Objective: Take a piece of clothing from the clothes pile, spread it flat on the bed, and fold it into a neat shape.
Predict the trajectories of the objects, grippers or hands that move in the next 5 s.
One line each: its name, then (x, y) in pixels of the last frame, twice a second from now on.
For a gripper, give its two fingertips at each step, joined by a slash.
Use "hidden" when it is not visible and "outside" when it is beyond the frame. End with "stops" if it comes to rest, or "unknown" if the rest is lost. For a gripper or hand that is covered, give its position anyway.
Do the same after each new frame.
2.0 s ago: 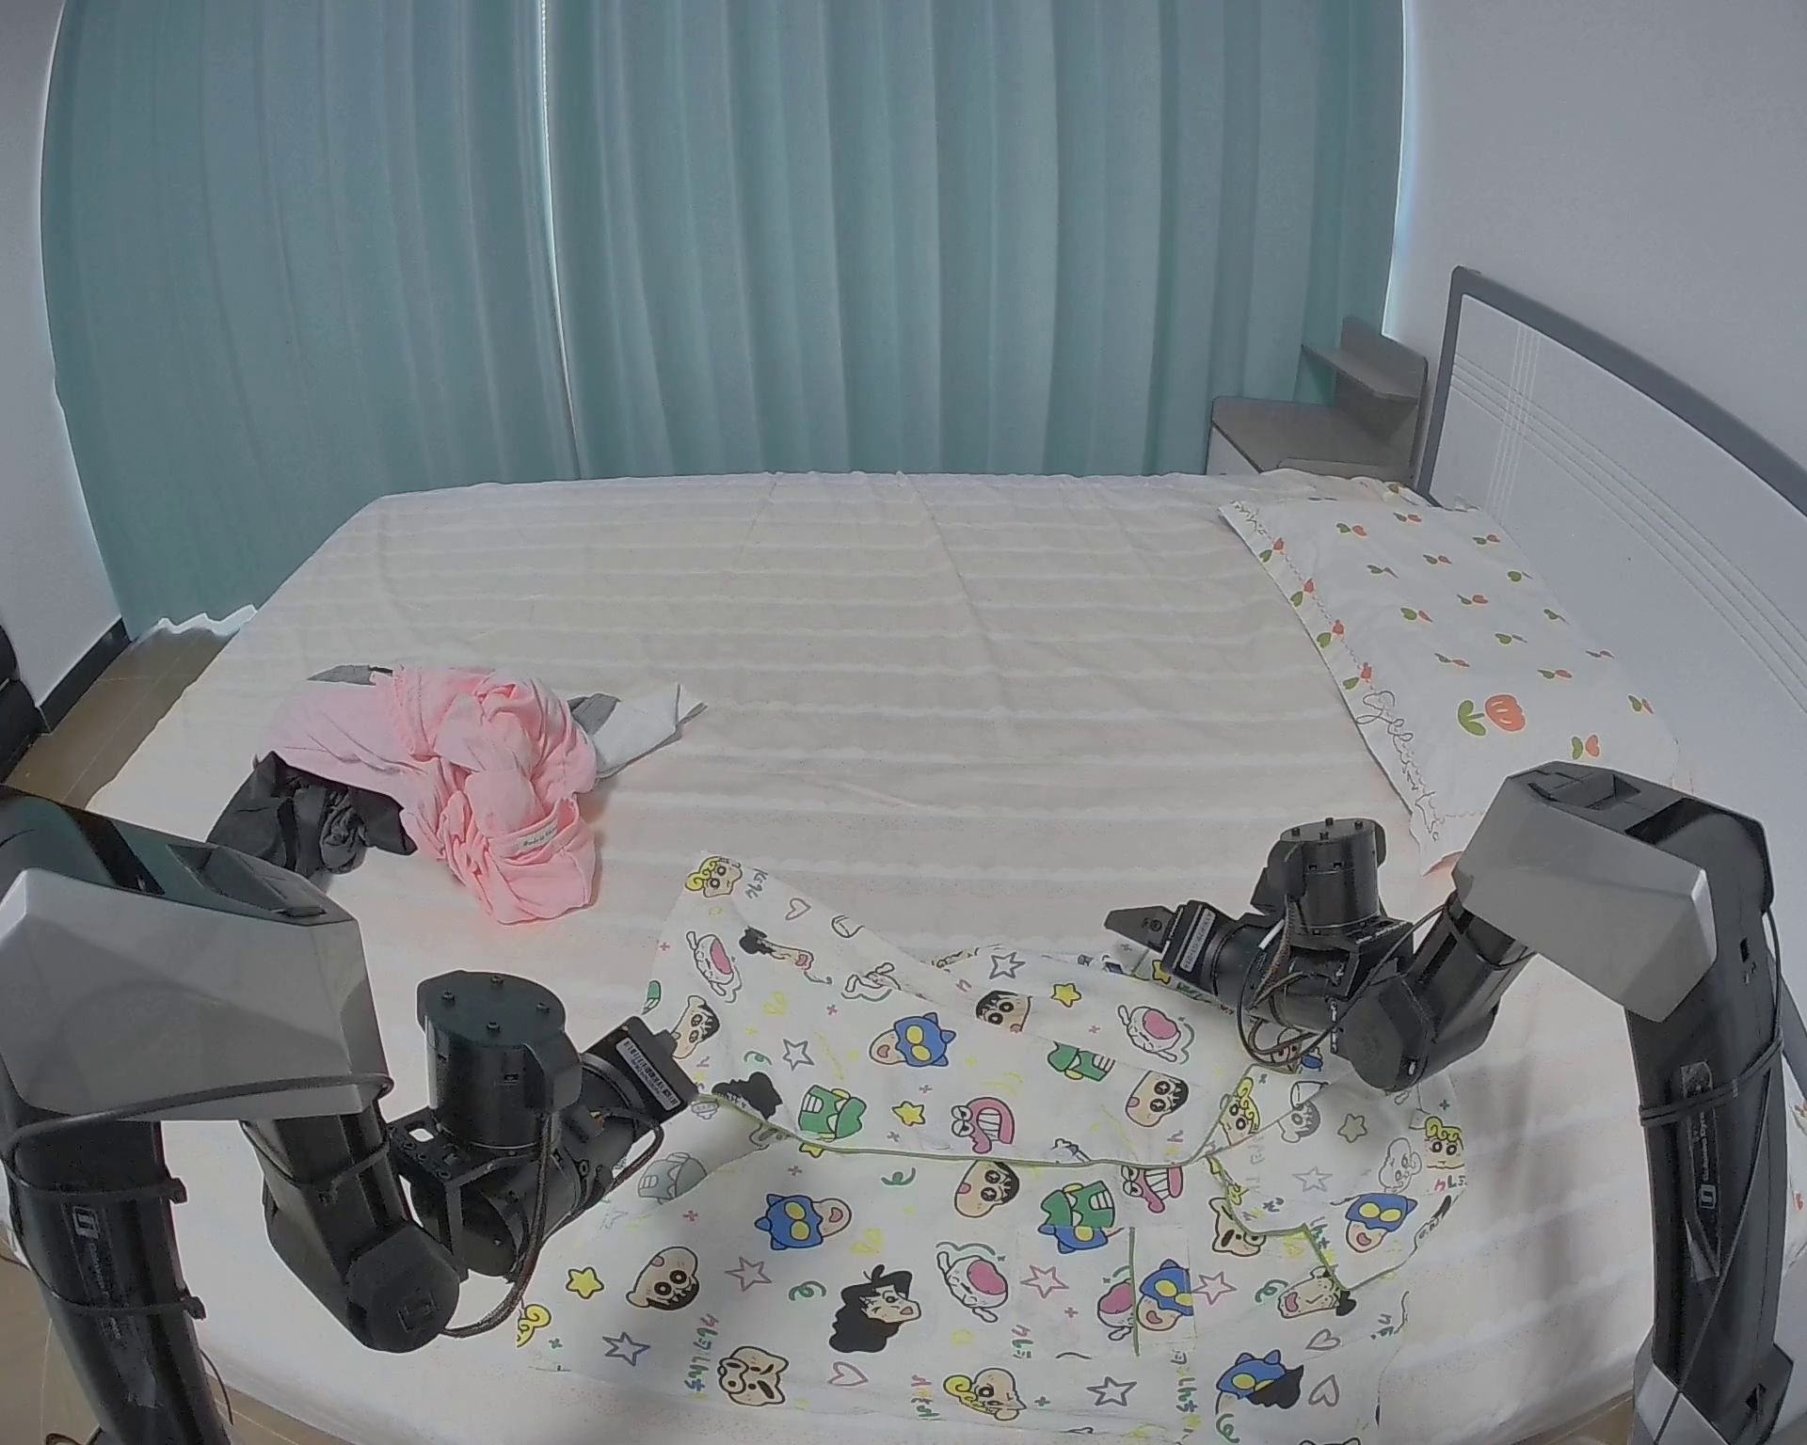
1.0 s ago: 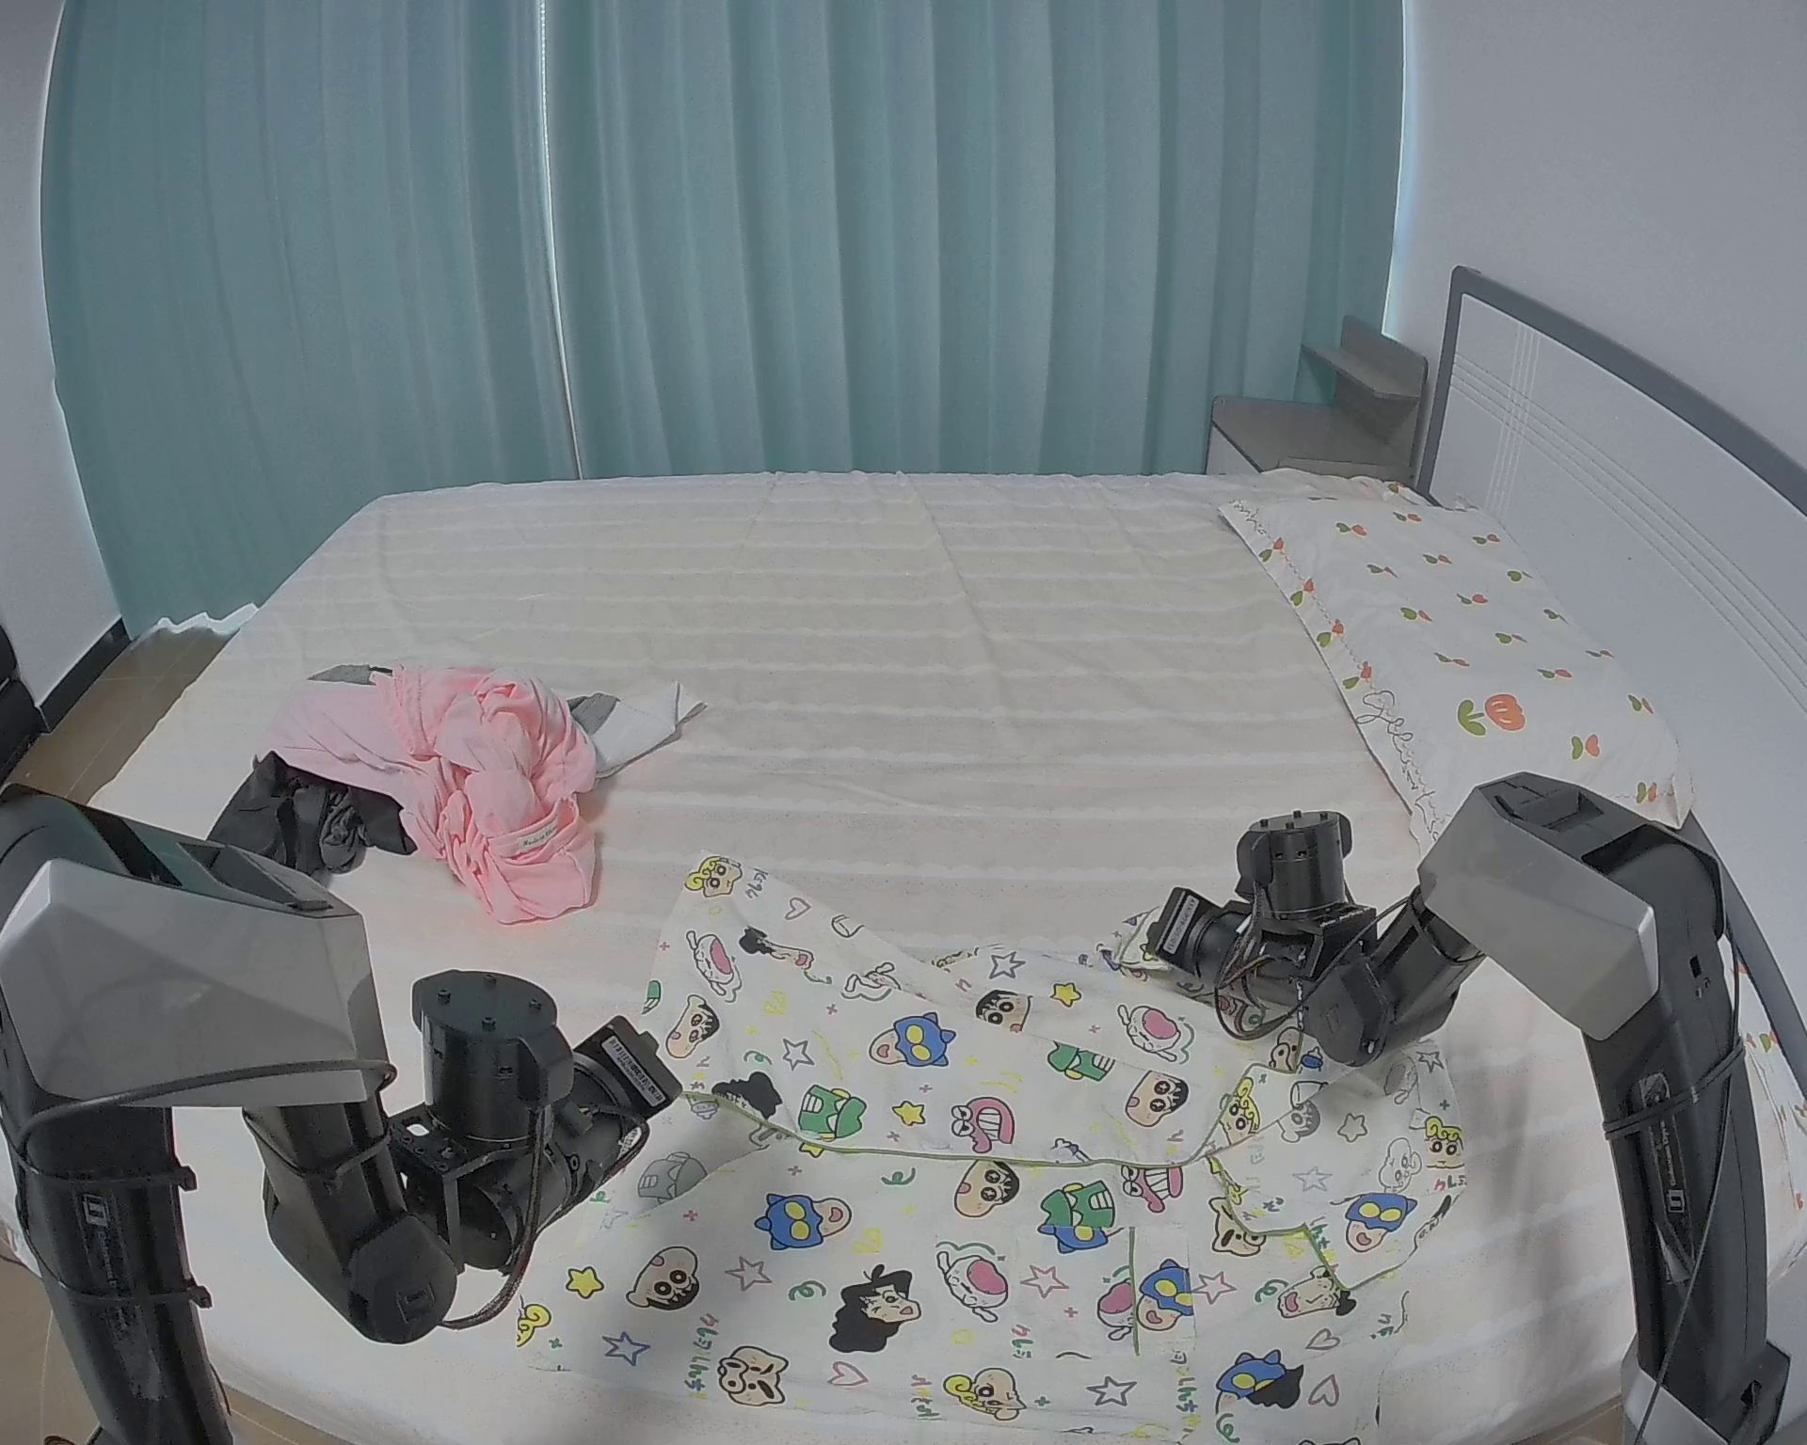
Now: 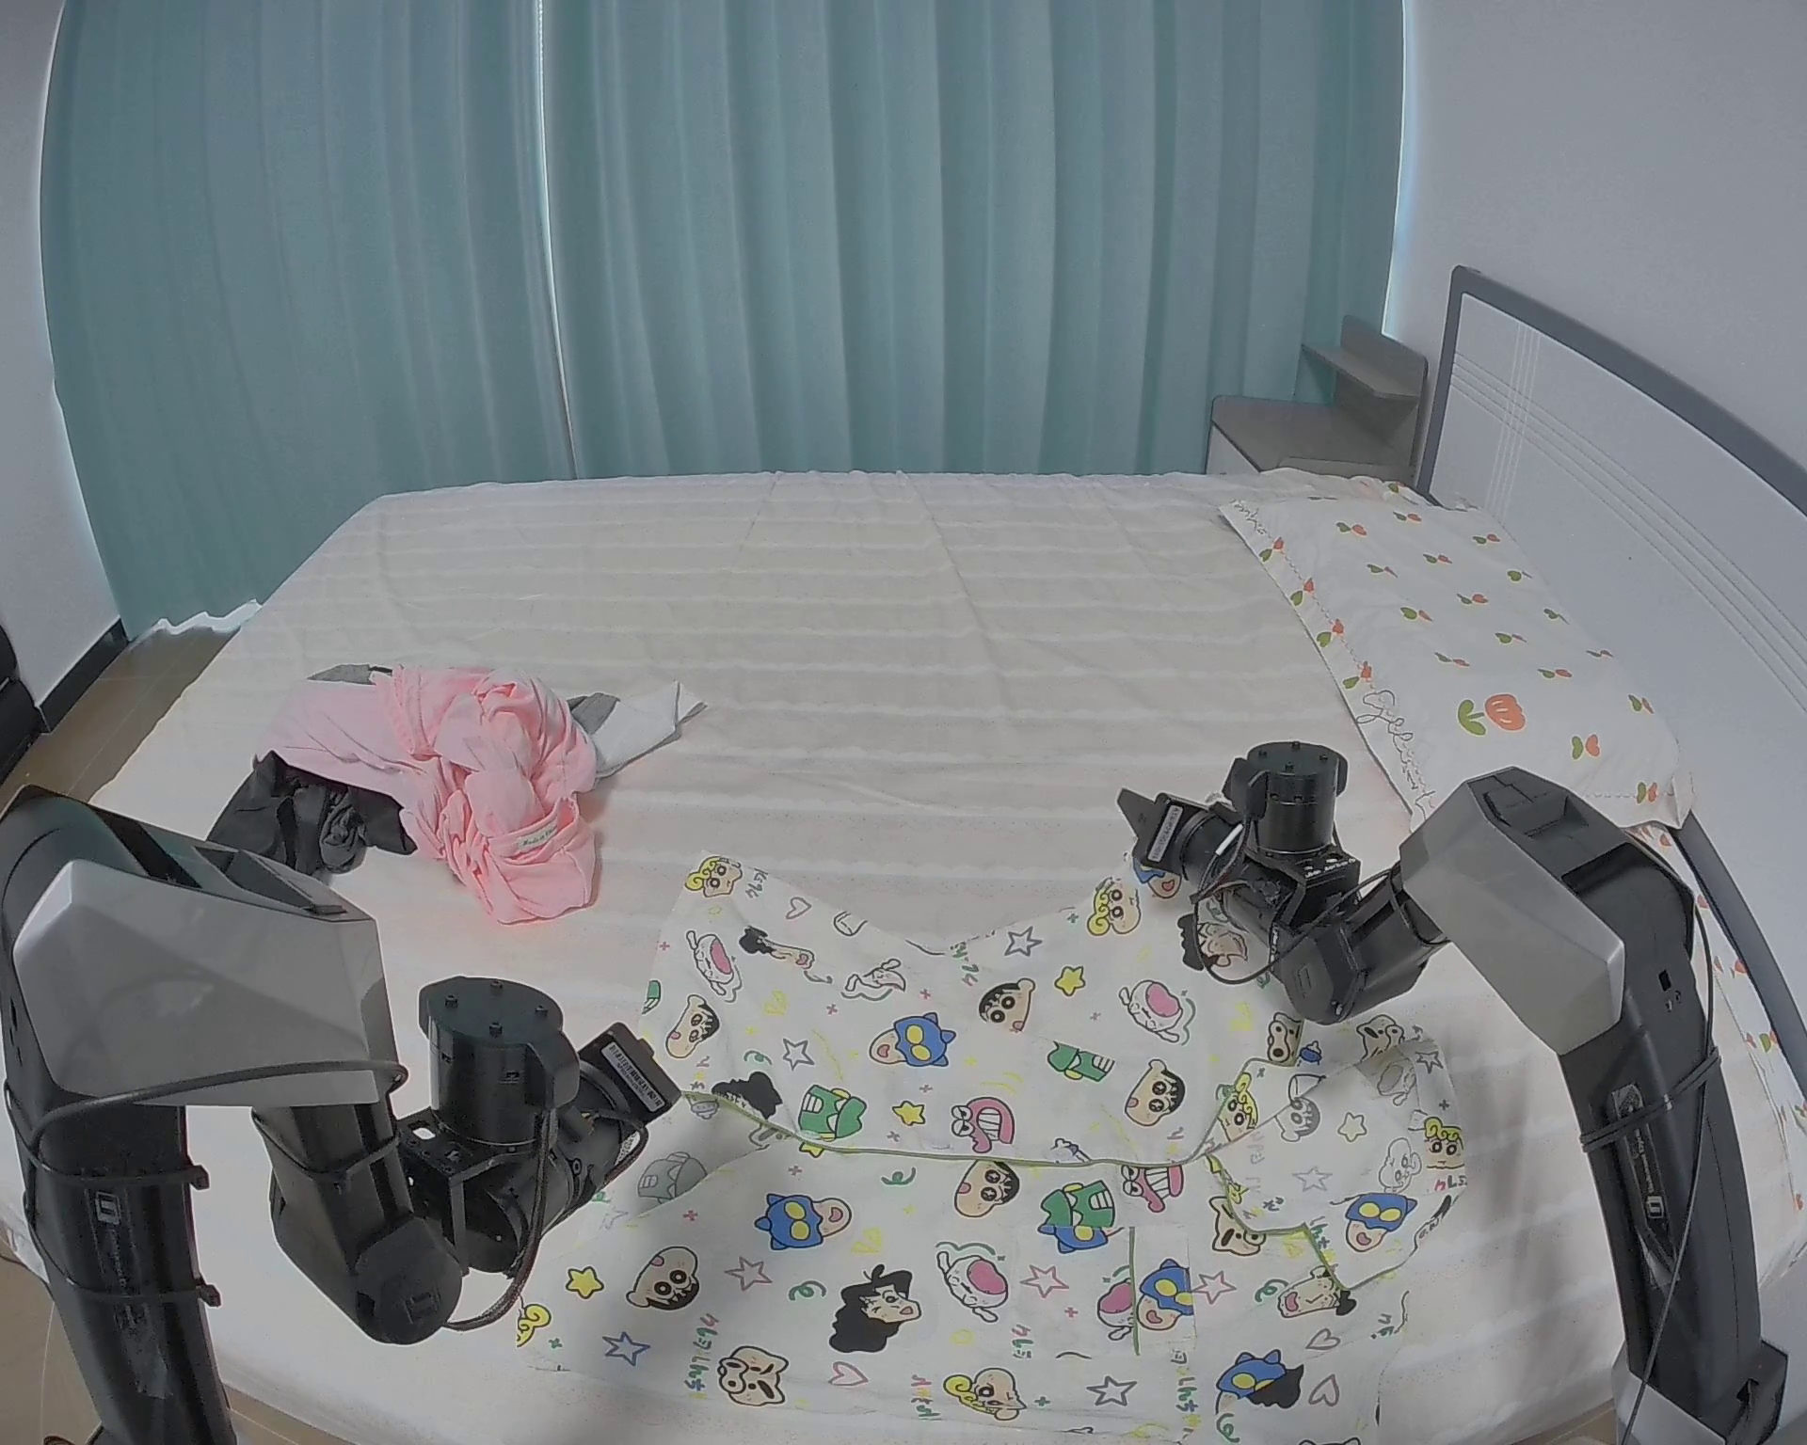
robot's right gripper: (1125, 785)/(1195, 808) (1108, 794)/(1202, 816) (1092, 812)/(1192, 834) (1083, 772)/(1188, 792) (1085, 811)/(1198, 802) (1088, 868)/(1200, 833) (1106, 869)/(1219, 849) (1163, 866)/(1259, 891) (1203, 835)/(1288, 872) (1115, 841)/(1199, 890) (1089, 848)/(1176, 894)

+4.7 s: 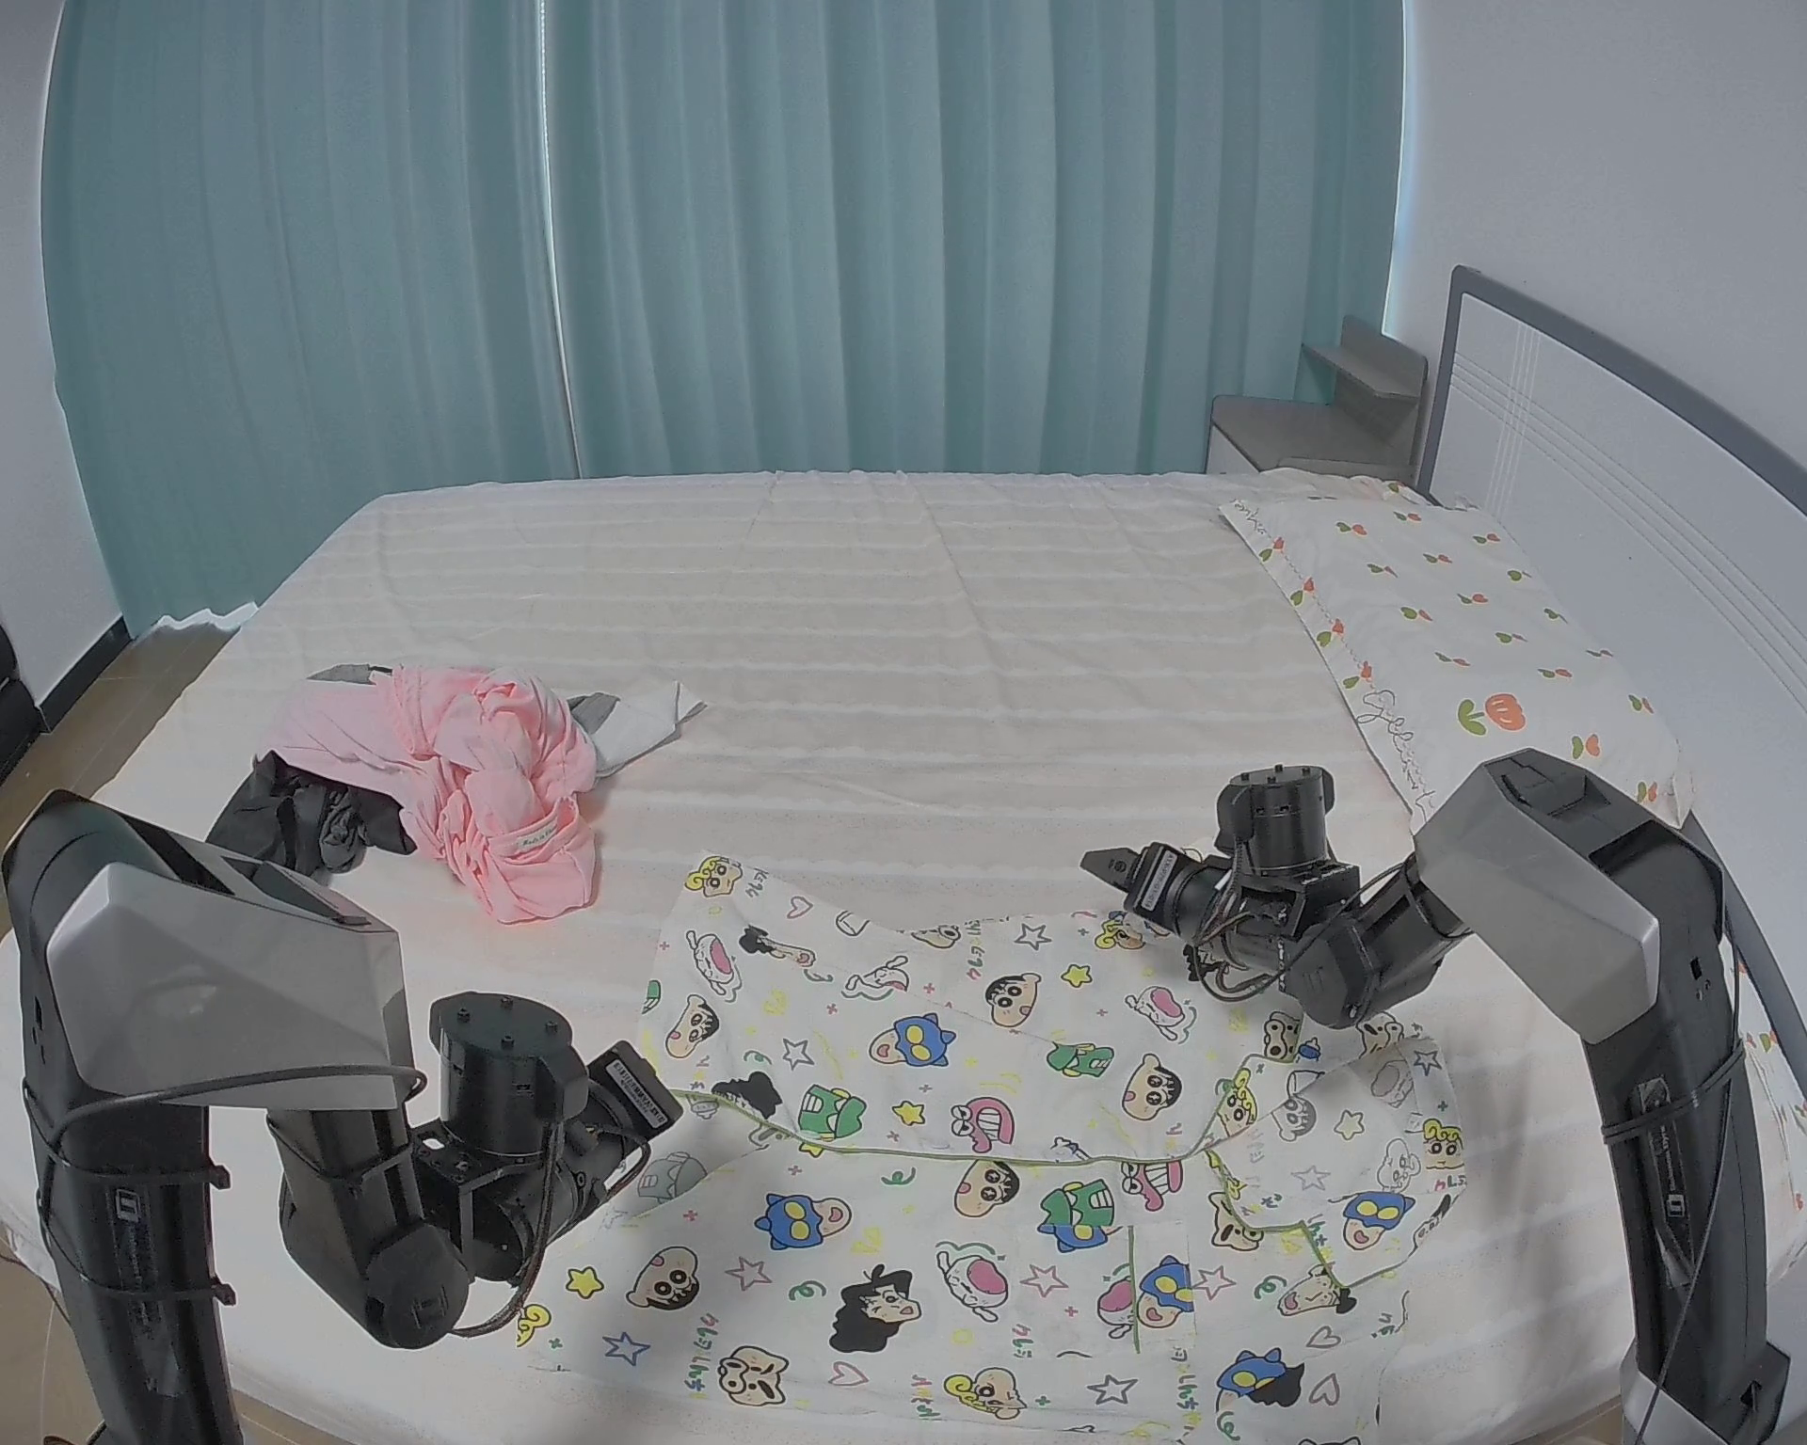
robot's right gripper: (1092, 862)/(1179, 908) (1075, 816)/(1160, 864) (1012, 799)/(1095, 855) (1123, 766)/(1200, 829) (1075, 818)/(1155, 876) (1008, 810)/(1091, 864) (1051, 756)/(1133, 813) (1183, 789)/(1260, 841) (1181, 834)/(1263, 872) (1185, 866)/(1226, 882) (1230, 830)/(1233, 832)

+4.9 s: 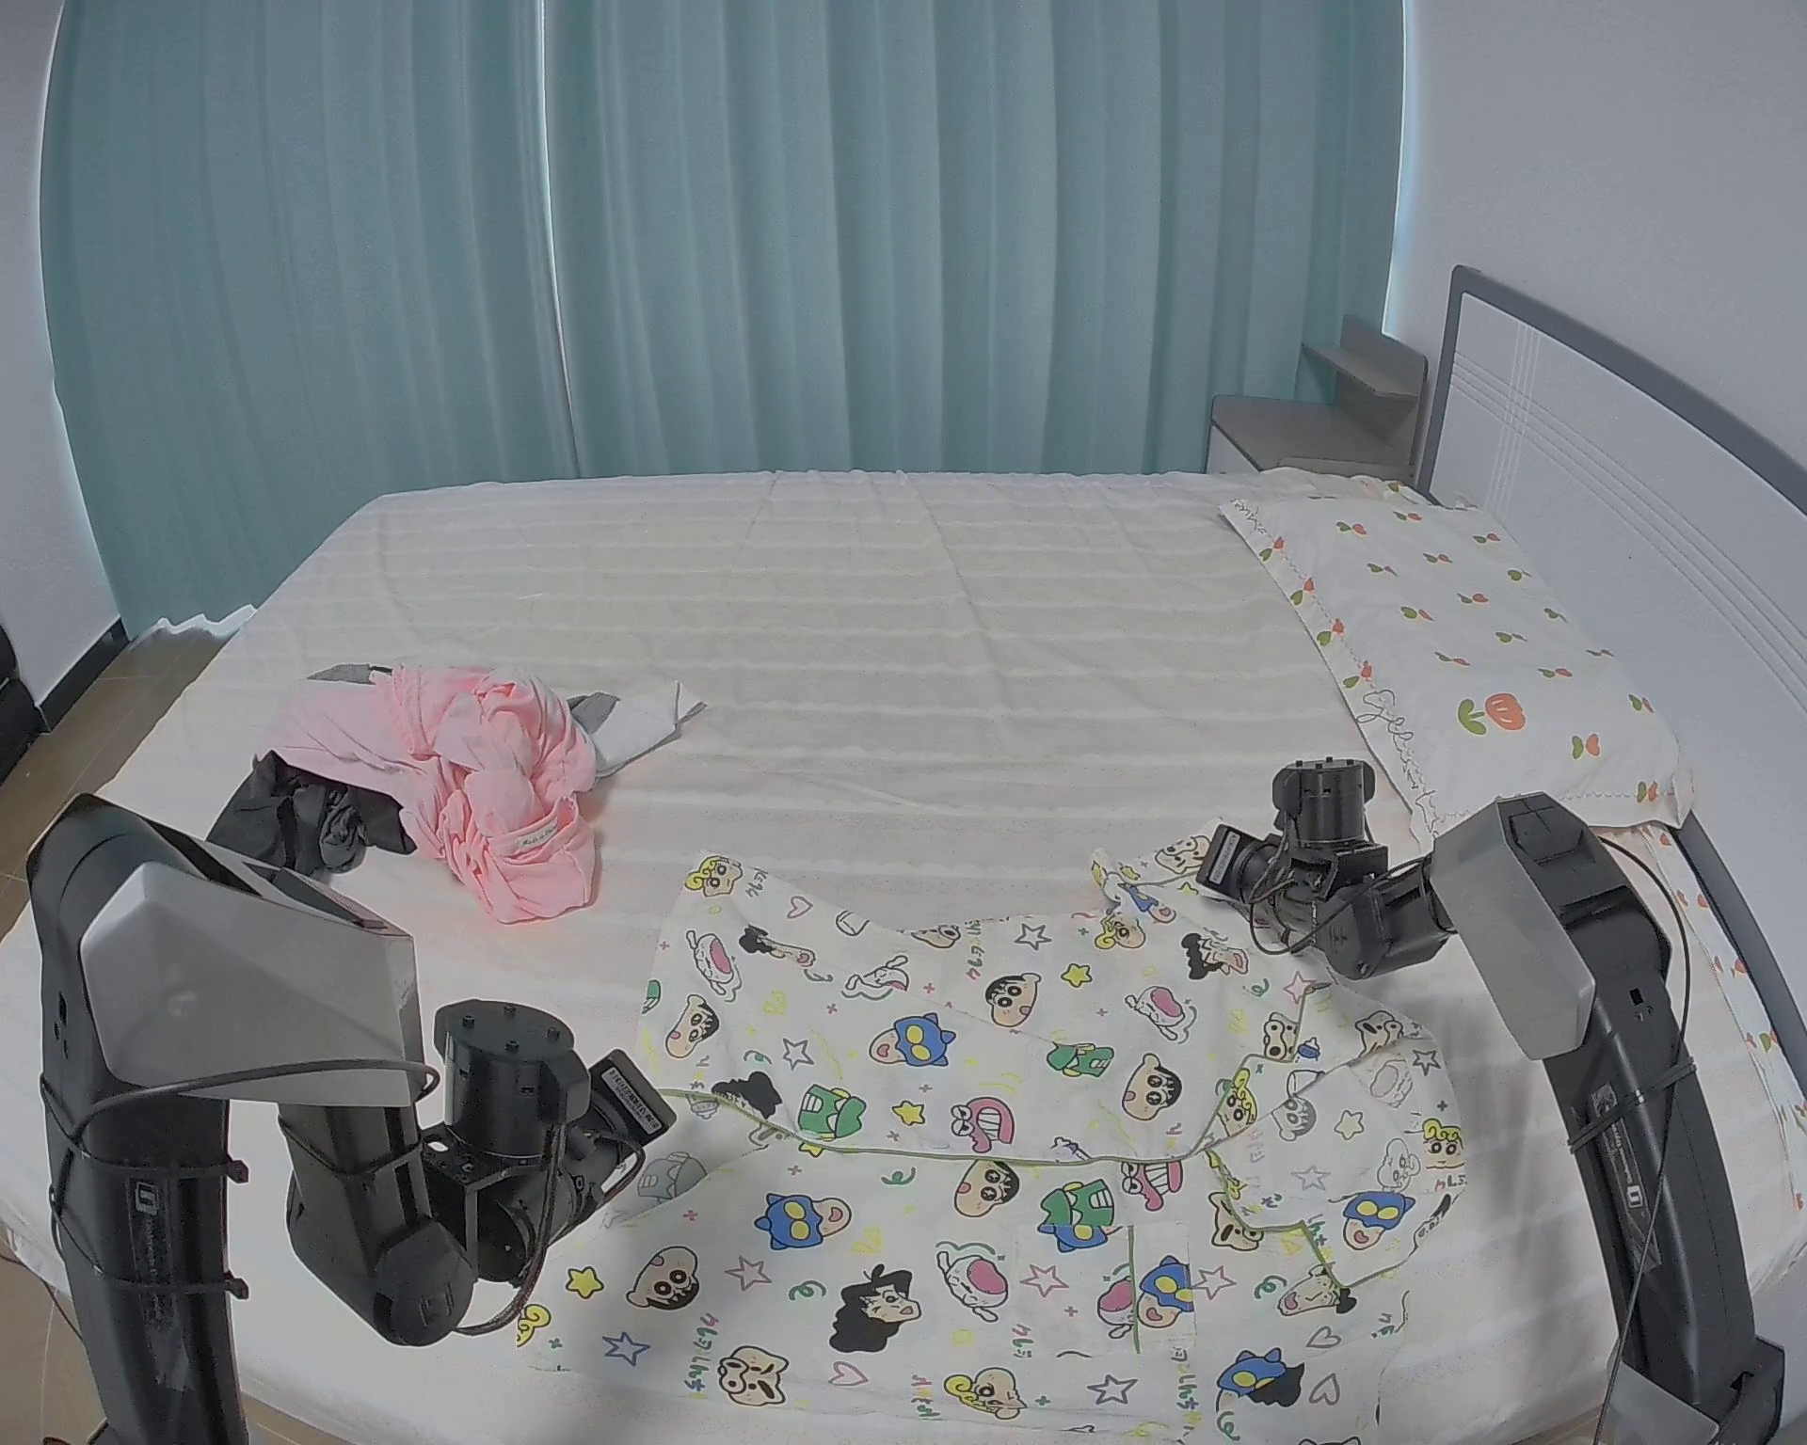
robot's left gripper: (629, 1080)/(634, 1077) (629, 1081)/(634, 1078) (629, 1081)/(634, 1078) (630, 1081)/(635, 1077) (629, 1051)/(633, 1047) (619, 1052)/(624, 1049) (633, 1045)/(637, 1041) (639, 1080)/(730, 1003) (665, 1112)/(771, 1040) (688, 1105)/(761, 1061) (671, 1118)/(677, 1115)
robot's right gripper: (1220, 850)/(1224, 852) (1257, 811)/(1260, 813) (1244, 816)/(1290, 842) (1256, 802)/(1340, 841) (1295, 853)/(1384, 893) (1299, 1002)/(1375, 1059) (1297, 1048)/(1364, 1110) stops

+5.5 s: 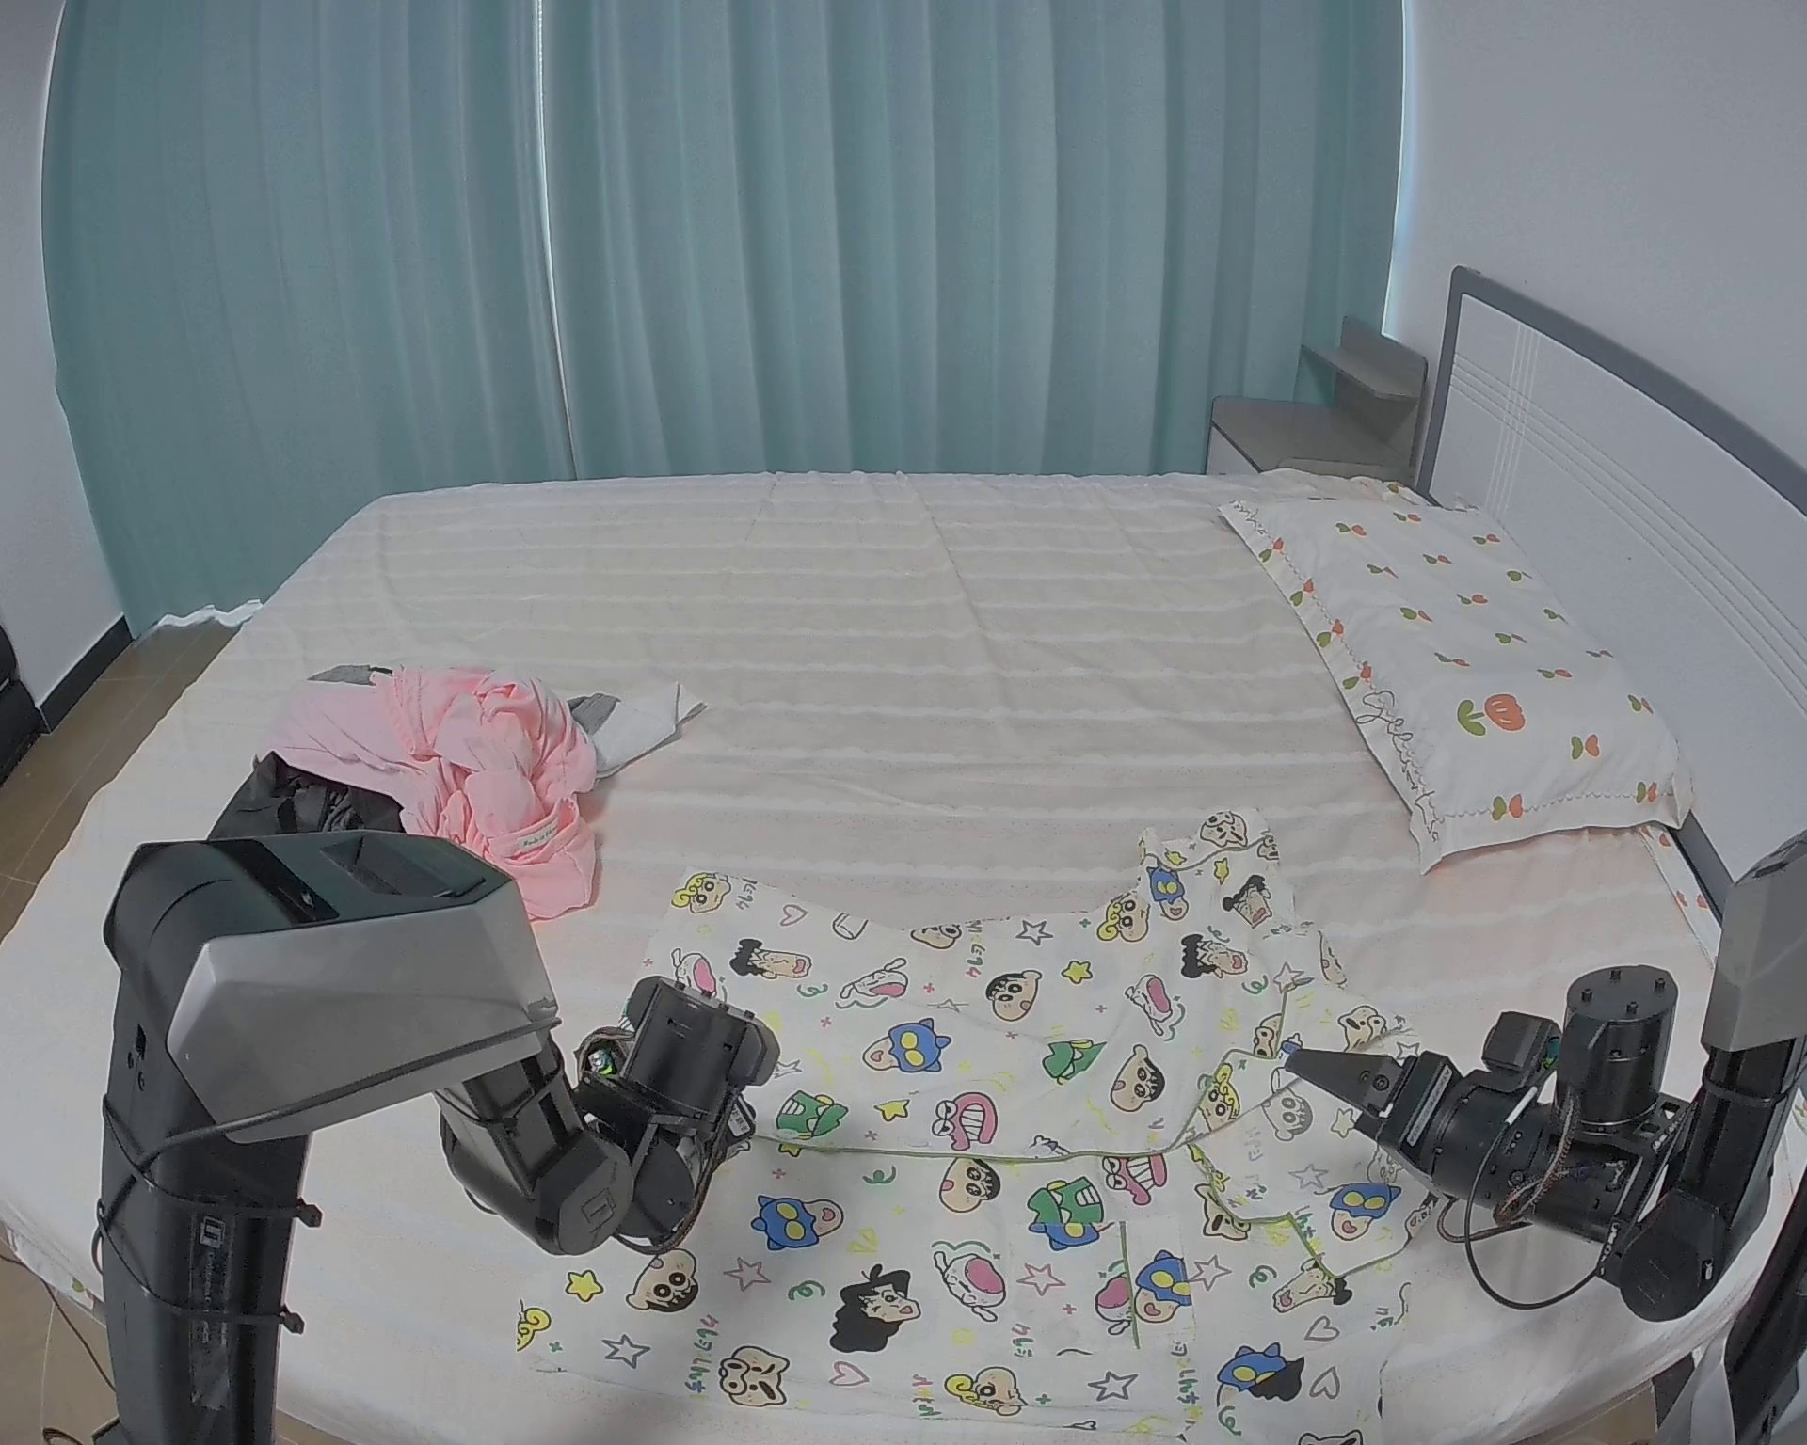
white cartoon-print shirt: (1019, 1163) (1019, 1163) (1016, 1149) (1006, 1114) (1045, 1101) (1094, 1104) (1129, 1109) stops
robot's left gripper: (625, 1126)/(711, 1084) (570, 1214)/(696, 1164) (542, 1258)/(663, 1203) (540, 1248)/(660, 1192) (521, 1240)/(636, 1180) (563, 1238)/(681, 1182) (673, 1253)/(805, 1213) (725, 1223)/(854, 1170) (836, 1249)/(976, 1205) (816, 1273)/(962, 1241) (650, 1197)/(779, 1147)

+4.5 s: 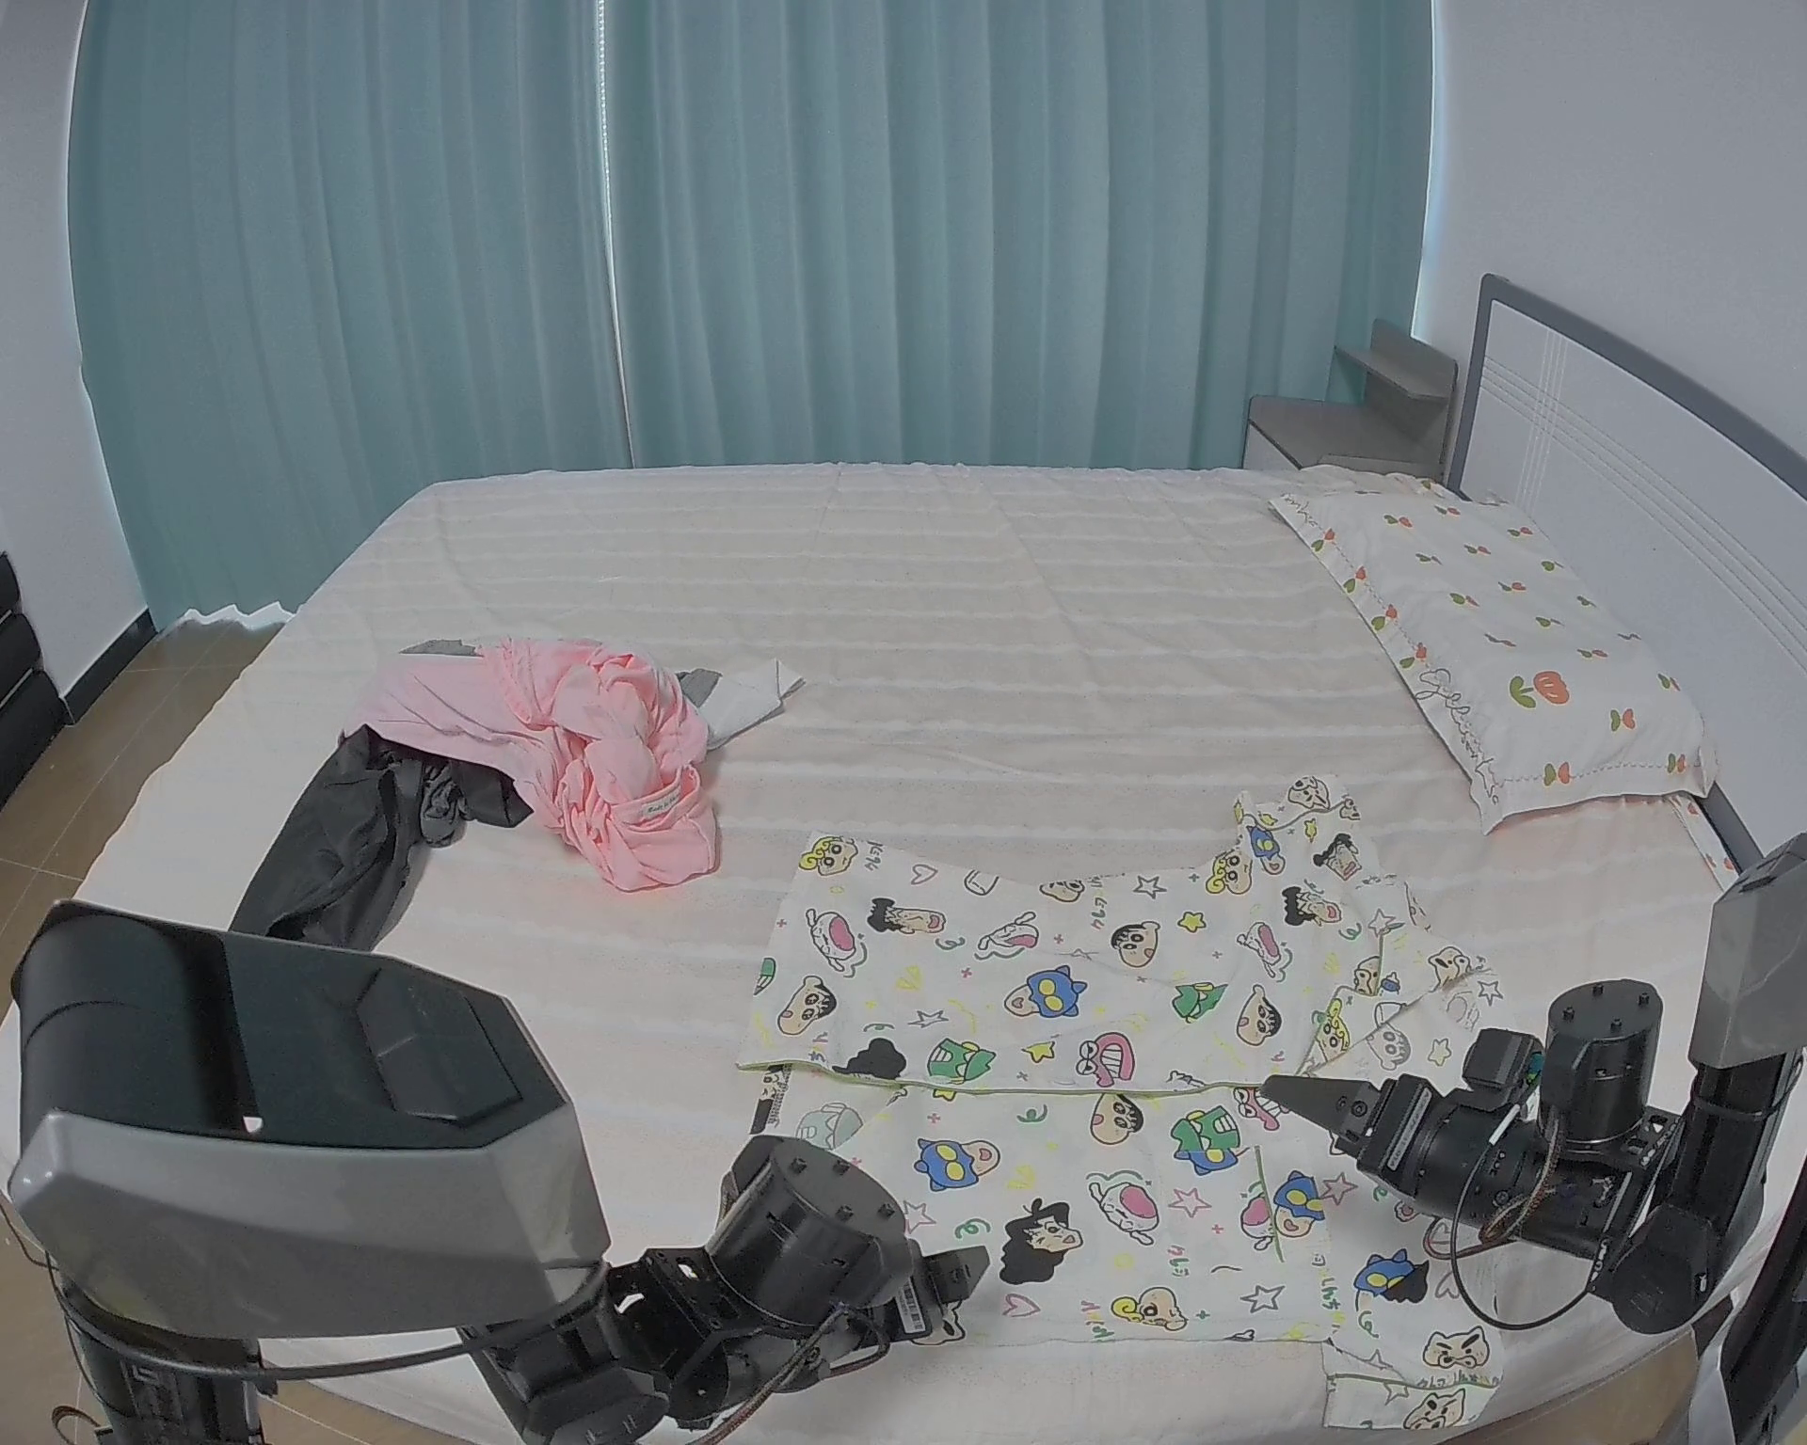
robot's left gripper: (816, 1273)/(962, 1241) (650, 1197)/(779, 1147) (699, 1210)/(833, 1176) (805, 1237)/(955, 1218) (756, 1257)/(910, 1256) (704, 1199)/(853, 1189) (680, 1237)/(823, 1230) (774, 1230)/(897, 1167) (770, 1213)/(894, 1147) (816, 1206)/(942, 1142) (797, 1169)/(917, 1103)

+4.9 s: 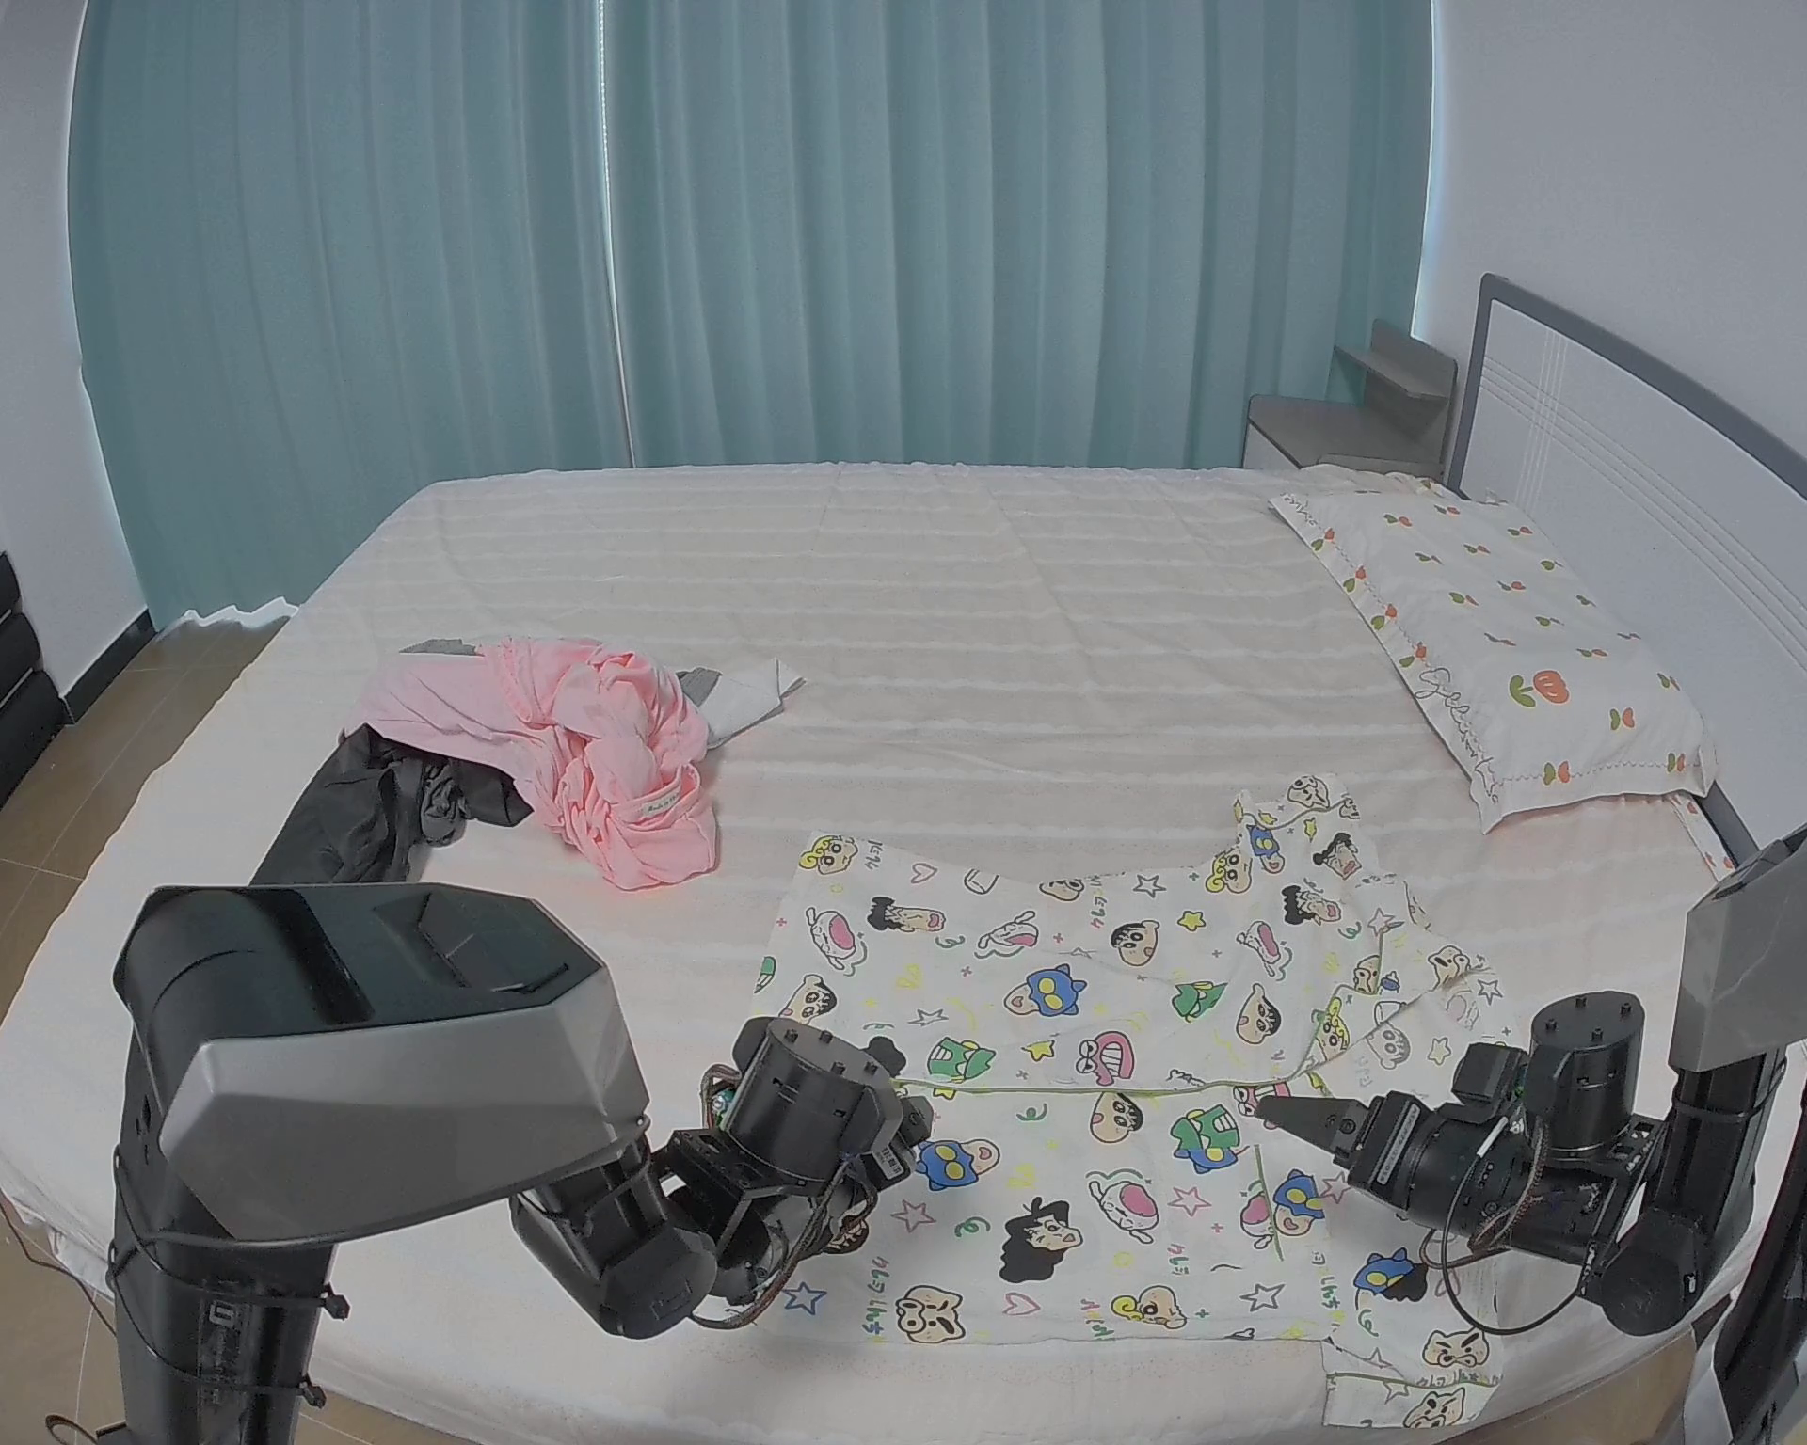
robot's left gripper: (794, 1170)/(914, 1105) (798, 1136)/(911, 1064) (740, 1095)/(856, 1024) (707, 1193)/(837, 1154) (706, 1213)/(792, 1191) (766, 1205)/(773, 1204) (936, 1280)/(944, 1281) (936, 1406)/(943, 1408) (937, 1340)/(944, 1342) (838, 1200)/(862, 1200) (765, 1203)/(898, 1199)

